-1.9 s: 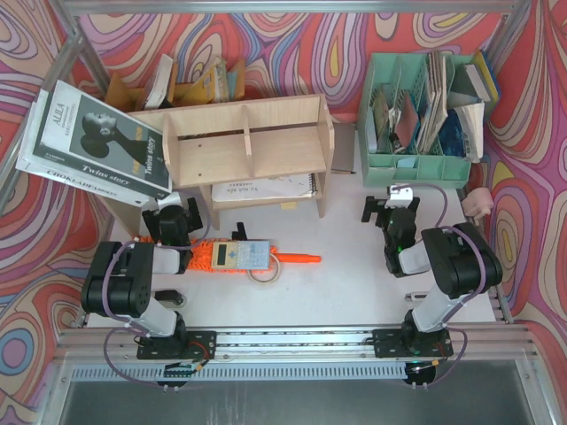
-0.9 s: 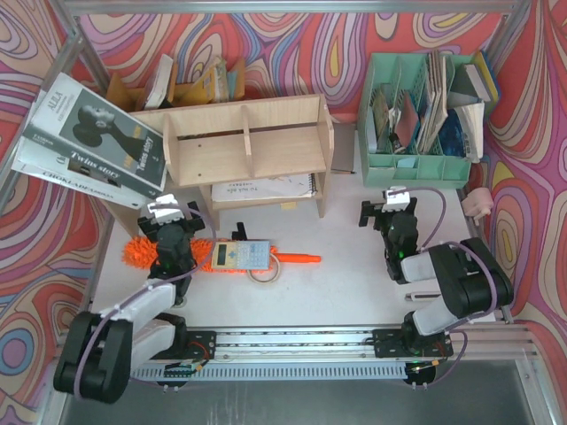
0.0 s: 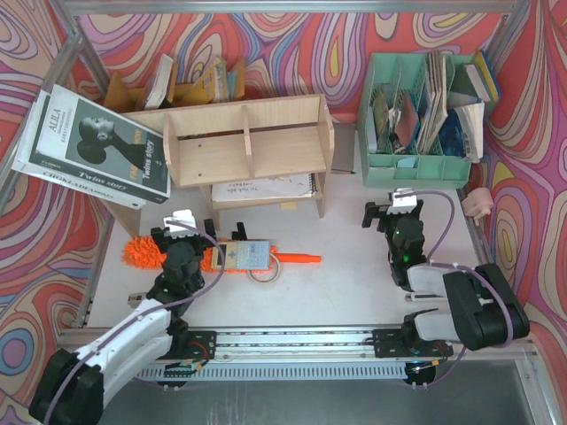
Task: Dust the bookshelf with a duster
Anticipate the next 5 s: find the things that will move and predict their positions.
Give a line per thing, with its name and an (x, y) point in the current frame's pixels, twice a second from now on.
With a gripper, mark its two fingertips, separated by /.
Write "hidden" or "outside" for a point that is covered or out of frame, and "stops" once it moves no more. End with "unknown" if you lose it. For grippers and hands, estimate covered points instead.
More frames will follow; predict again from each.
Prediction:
robot's left gripper: (172, 224)/(205, 220) (171, 229)/(205, 224) (184, 245)/(216, 238) (183, 256)/(213, 245) (192, 262)/(221, 251) (195, 265)/(223, 252) (192, 267)/(218, 252) (192, 269)/(218, 254) (190, 269)/(215, 253) (186, 271)/(211, 255) (183, 271)/(208, 255)
robot's right gripper: (368, 203)/(398, 202) (367, 202)/(396, 200) (333, 224)/(358, 219) (293, 253)/(312, 229) (261, 272)/(271, 241) (245, 268)/(251, 237) (238, 271)/(242, 240) (238, 270)/(241, 240) (239, 267)/(242, 243) (239, 266)/(241, 242) (242, 262)/(245, 238)

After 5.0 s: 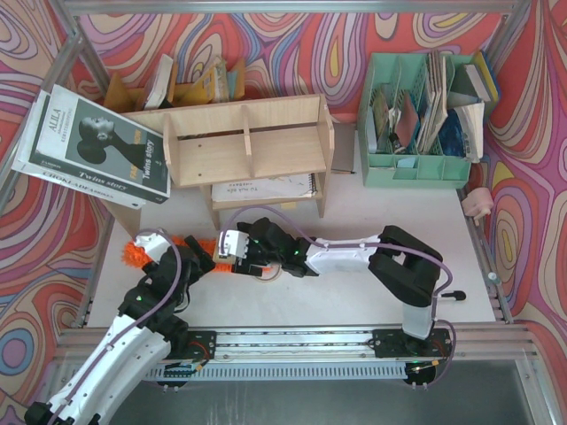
blue and yellow calculator: (243, 251) (241, 269) (234, 288) (229, 294) stops
robot's left gripper: (183, 271)/(208, 255) (177, 269)/(202, 252) (169, 266)/(195, 248) (166, 268)/(191, 248) (164, 270)/(188, 251) (162, 271)/(187, 252) (162, 271)/(187, 251) (160, 266)/(186, 247) (169, 266)/(195, 247) (172, 267)/(198, 248) (175, 263)/(200, 244)
robot's right gripper: (242, 262)/(245, 238) (243, 279)/(247, 254) (233, 302)/(237, 277) (230, 308)/(234, 284) (224, 308)/(228, 283) (222, 310)/(226, 283) (222, 304)/(227, 277) (229, 279)/(240, 259) (237, 279)/(245, 269) (243, 273)/(251, 266) (246, 278)/(254, 271)

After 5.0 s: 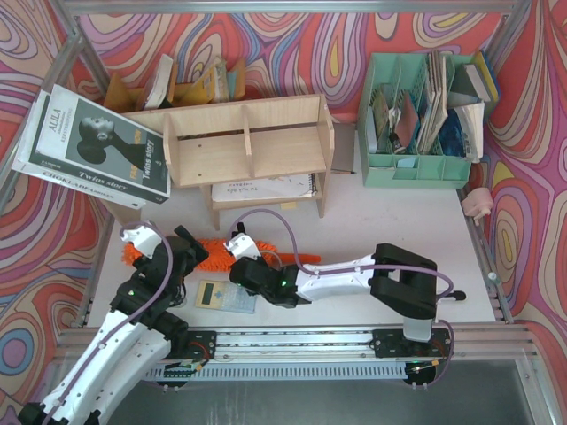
white tape roll: (265, 266) (265, 266) (265, 266) (266, 265) (270, 263) (276, 262) (283, 274) (283, 288) (283, 294) stops
robot's right gripper: (246, 278)/(254, 271) (246, 276)/(255, 269) (246, 274)/(253, 269) (248, 273)/(253, 270) (251, 271)/(254, 269) (260, 270)/(263, 268) (272, 286)/(274, 284) (270, 303)/(274, 299) (269, 309)/(274, 301) (253, 292)/(264, 272) (253, 273)/(262, 251)

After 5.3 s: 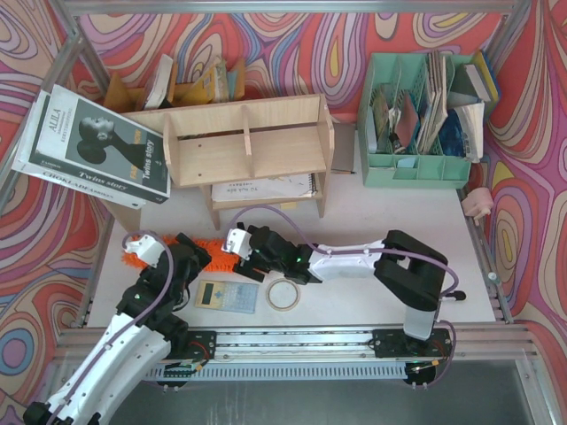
orange fluffy duster: (221, 255) (221, 255) (221, 253) (219, 250) (218, 253) (217, 257) (217, 259) (220, 256) (215, 255) (212, 259) (207, 262)
robot's left gripper: (183, 272)/(204, 250) (183, 273)/(204, 251) (183, 276)/(200, 253) (183, 276)/(197, 252) (187, 269)/(195, 248) (195, 264)/(201, 246) (200, 261)/(206, 244) (204, 255)/(208, 242) (197, 261)/(200, 245) (197, 266)/(201, 247) (202, 257)/(204, 248)
robot's right gripper: (247, 266)/(255, 244) (241, 265)/(248, 244) (240, 261)/(243, 248) (239, 257)/(240, 251) (241, 262)/(242, 256) (239, 263)/(240, 257) (238, 265)/(240, 259) (241, 264)/(242, 259) (235, 263)/(237, 258) (234, 263)/(236, 258) (232, 268)/(233, 262)

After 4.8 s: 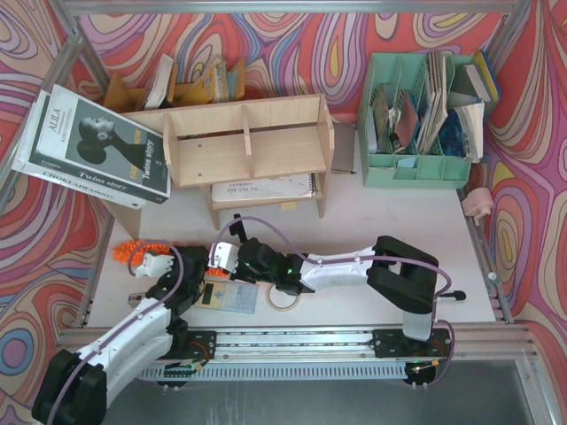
orange fluffy duster: (210, 263) (202, 259) (192, 265) (184, 266) (181, 266) (181, 267) (186, 262) (193, 256) (208, 255) (200, 253) (176, 238)
robot's left gripper: (200, 261)/(203, 247) (197, 252)/(198, 247) (185, 257)/(186, 252) (176, 257)/(177, 251) (176, 258)/(176, 252) (177, 258)/(177, 253) (173, 264)/(172, 255) (145, 273)/(145, 244) (95, 276)/(105, 244) (60, 275)/(75, 241) (35, 279)/(52, 244)
robot's right gripper: (232, 268)/(234, 262) (229, 268)/(230, 263) (233, 271)/(239, 249) (255, 284)/(260, 262) (255, 285)/(259, 265) (250, 278)/(252, 269) (250, 279)/(251, 271) (259, 274)/(261, 266) (273, 280)/(276, 272) (271, 279)/(273, 270) (257, 261)/(259, 252)

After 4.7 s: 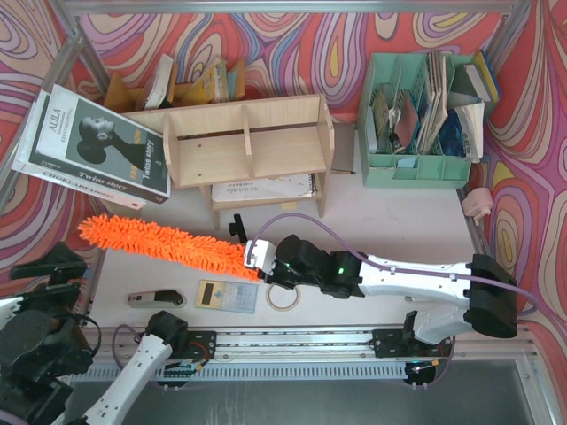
orange fluffy duster: (195, 251) (168, 231) (182, 226) (169, 214) (179, 217) (174, 209) (160, 192) (172, 203) (162, 199) (162, 202) (166, 205)
robot's left gripper: (43, 278)/(58, 243) (37, 276)/(55, 241) (37, 280)/(53, 245) (37, 283)/(51, 249) (40, 282)/(53, 250) (48, 275)/(64, 244) (50, 273)/(66, 242) (53, 272)/(68, 242) (53, 272)/(68, 242) stops
robot's right gripper: (266, 275)/(269, 267) (253, 253)/(255, 243) (258, 243)/(260, 233) (256, 236)/(258, 226) (256, 230)/(258, 220) (254, 224)/(256, 215) (248, 209)/(250, 200) (250, 213)/(252, 203) (259, 222)/(260, 213) (242, 210)/(244, 201) (255, 227)/(257, 218)

